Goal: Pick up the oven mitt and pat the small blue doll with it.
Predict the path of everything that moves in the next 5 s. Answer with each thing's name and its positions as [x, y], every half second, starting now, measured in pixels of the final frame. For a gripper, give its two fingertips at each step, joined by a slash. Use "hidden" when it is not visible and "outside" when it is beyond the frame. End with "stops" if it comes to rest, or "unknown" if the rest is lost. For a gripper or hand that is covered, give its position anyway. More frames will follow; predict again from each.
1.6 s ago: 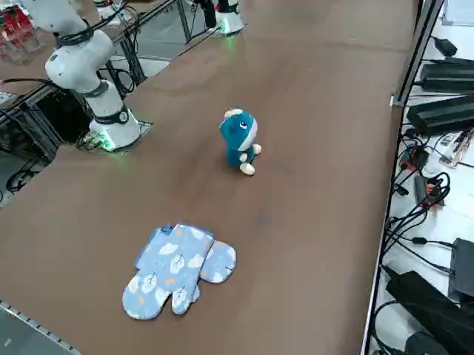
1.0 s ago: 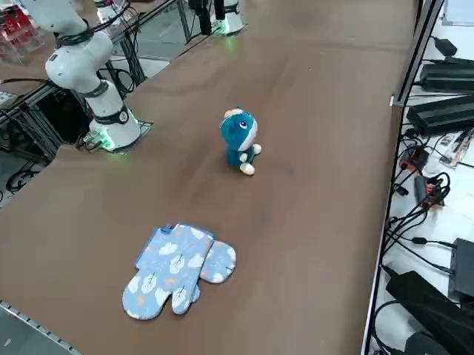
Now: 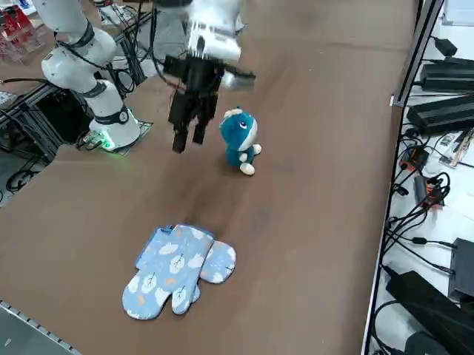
blue patterned oven mitt: [167, 271] [167, 271] [167, 271] [167, 271] [167, 271] [166, 273] [165, 274] [170, 263] [181, 240] [194, 205] [206, 169]
gripper: [177, 150]/[197, 143] [175, 207]/[192, 194] [187, 216]/[202, 204] [189, 229]/[204, 218] [187, 236]/[202, 227] [184, 241]/[197, 233] [184, 242]/[188, 240] [181, 236]/[182, 236] [181, 208]/[182, 207] [189, 155]/[189, 155] [203, 117]/[204, 116]

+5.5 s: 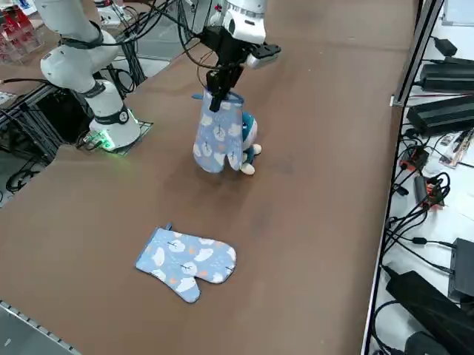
blue patterned oven mitt: [218, 133] [234, 130] [249, 126] [236, 127] [235, 126] [238, 124] [236, 125] [234, 125] [226, 134] [212, 153] [198, 172]
gripper: [216, 109]/[216, 109] [234, 103]/[235, 102] [244, 102]/[245, 101] [227, 103]/[228, 103] [234, 96]/[235, 95] [247, 101]/[248, 100] [238, 108]/[238, 108] [224, 103]/[225, 103] [238, 103]/[238, 102] [241, 113]/[241, 113] [204, 140]/[205, 140]

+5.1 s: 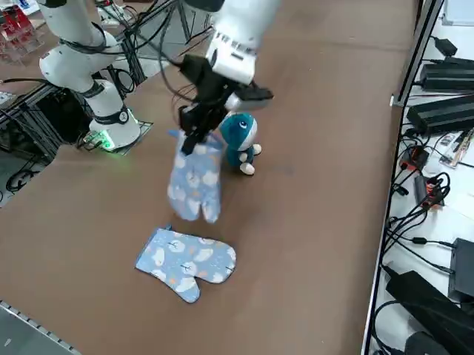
blue patterned oven mitt: [195, 177] [171, 221] [148, 265] [143, 283] [156, 276] [170, 268] [176, 265] stops
gripper: [189, 151]/[190, 151] [132, 219]/[133, 218] [121, 265]/[121, 264] [154, 253]/[155, 253] [187, 229]/[187, 228] [193, 221]/[199, 212] [208, 189]/[222, 172] [225, 109]/[242, 89] [239, 43]/[252, 27] [232, 28]/[245, 11] [222, 36]/[236, 19]

